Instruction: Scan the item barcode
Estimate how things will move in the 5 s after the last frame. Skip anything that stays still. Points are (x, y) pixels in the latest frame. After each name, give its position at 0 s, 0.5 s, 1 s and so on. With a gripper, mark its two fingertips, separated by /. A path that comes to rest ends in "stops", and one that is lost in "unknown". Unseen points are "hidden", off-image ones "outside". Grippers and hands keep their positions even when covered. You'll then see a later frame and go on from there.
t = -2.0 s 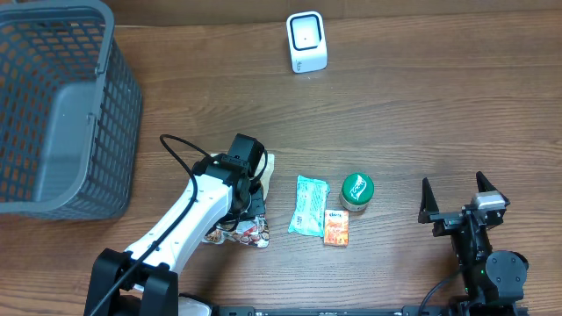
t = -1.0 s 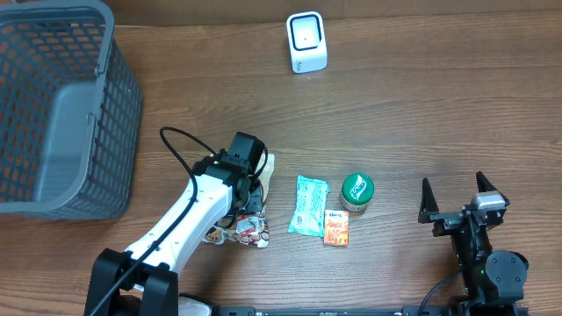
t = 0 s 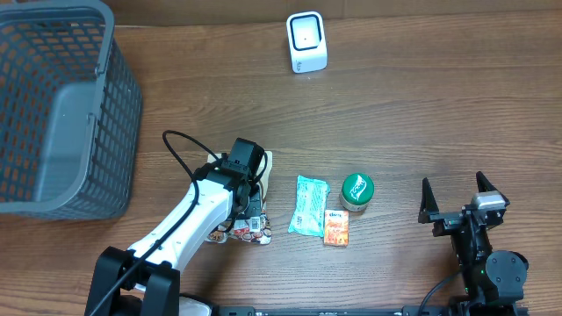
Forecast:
robot's left gripper: (237, 210)/(240, 209) (232, 211)/(243, 211) (228, 190)/(245, 190) (225, 168)/(264, 166) (194, 169)/(237, 157) stops
robot's right gripper: (426, 180)/(476, 173) (426, 180)/(476, 173) (426, 180)/(476, 173) (426, 180)/(476, 173) (424, 181)/(474, 172) (428, 178)/(471, 176) (461, 143)/(509, 150) (436, 106)/(477, 121) (371, 143)/(415, 155) (349, 172)/(392, 181) (342, 180)/(385, 183)

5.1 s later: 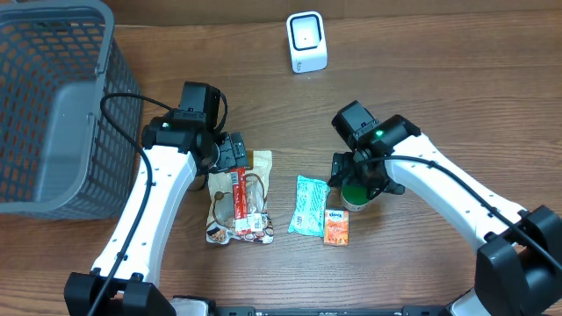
jar with green lid: (357, 191) (357, 191) (358, 191) (361, 191) (365, 192) (370, 197) (373, 199) (361, 194) (350, 191) (346, 189) (346, 188)
robot's right gripper: (342, 182)/(385, 185) (342, 191)/(380, 194) (350, 193)/(377, 195) (353, 192)/(383, 194) (352, 192)/(382, 194) (353, 192)/(380, 194) (361, 194)/(388, 198) (346, 185)/(368, 202) (337, 183)/(356, 205) (335, 180)/(352, 204) (334, 177)/(350, 202)

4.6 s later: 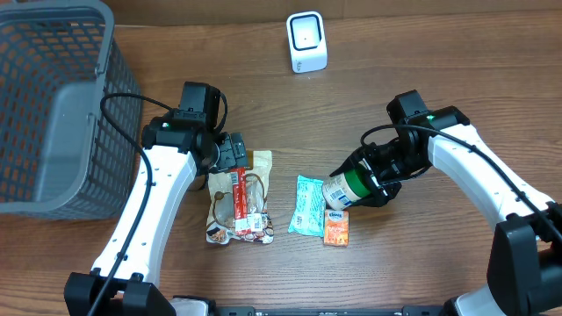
jar with green lid: (346, 189) (350, 186) (368, 174) (376, 152) (365, 94) (355, 35) (324, 11) (309, 7) (311, 7) (314, 7) (316, 7)
robot's right gripper: (334, 179)/(350, 204) (334, 176)/(350, 200) (364, 164)/(384, 184) (368, 155)/(392, 167) (373, 116)/(402, 122) (342, 33)/(370, 34) (315, 6)/(341, 0) (298, 2)/outside (299, 9)/(321, 4) (301, 12)/(323, 9) outside

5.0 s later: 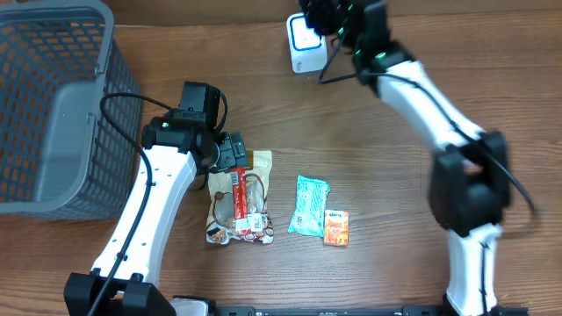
jar with green lid: (316, 7) (421, 95) (455, 141) (453, 155) (452, 168) (451, 176) stops
small orange tissue pack: (336, 227) (336, 227) (336, 227) (336, 227) (336, 227) (336, 227) (336, 227) (336, 227) (337, 228) (347, 219) (354, 210)
robot's right gripper: outside (422, 78)/(450, 90) (444, 140)/(469, 155) (439, 166)/(463, 180) (439, 165)/(465, 181) (441, 160)/(473, 179) (407, 155)/(430, 164) (346, 196)/(365, 196) (342, 233)/(355, 232) (352, 233)/(365, 232) (376, 191)/(392, 193)

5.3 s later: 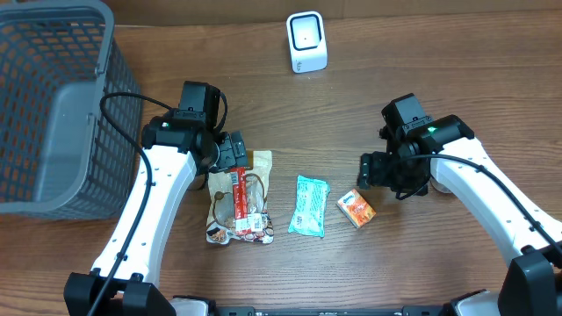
small orange tissue pack: (356, 208) (356, 208) (356, 208) (355, 208) (355, 209) (355, 209) (355, 210) (370, 198) hidden (393, 188) (393, 188)
robot's right gripper: (360, 184)/(396, 187) (340, 192)/(377, 194) (343, 192)/(376, 191) (364, 196)/(379, 194) (366, 204)/(379, 202) (361, 204)/(371, 202) (363, 208)/(364, 208) (374, 190)/(374, 190) (393, 190)/(393, 190) (399, 190)/(400, 190) (396, 192)/(401, 190)

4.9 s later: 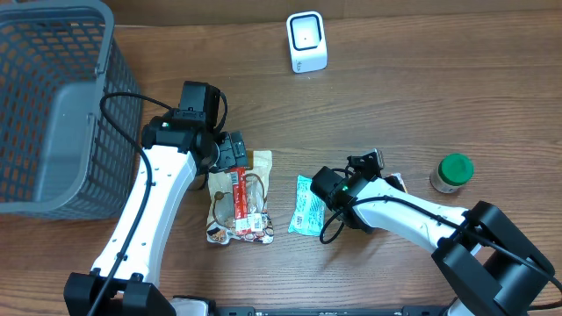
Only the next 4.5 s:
small orange tissue pack: (394, 189) (388, 188) (385, 187) hidden (386, 193) (384, 193) (383, 192) (383, 192) (383, 192) hidden
robot's right gripper: (396, 191)/(401, 190) (388, 190)/(392, 189) (382, 192)/(391, 189) (372, 181)/(397, 177) (377, 186)/(404, 185) (377, 193)/(399, 192) (373, 193)/(400, 191) (353, 159)/(383, 158) (318, 193)/(345, 188) (311, 211)/(349, 204)

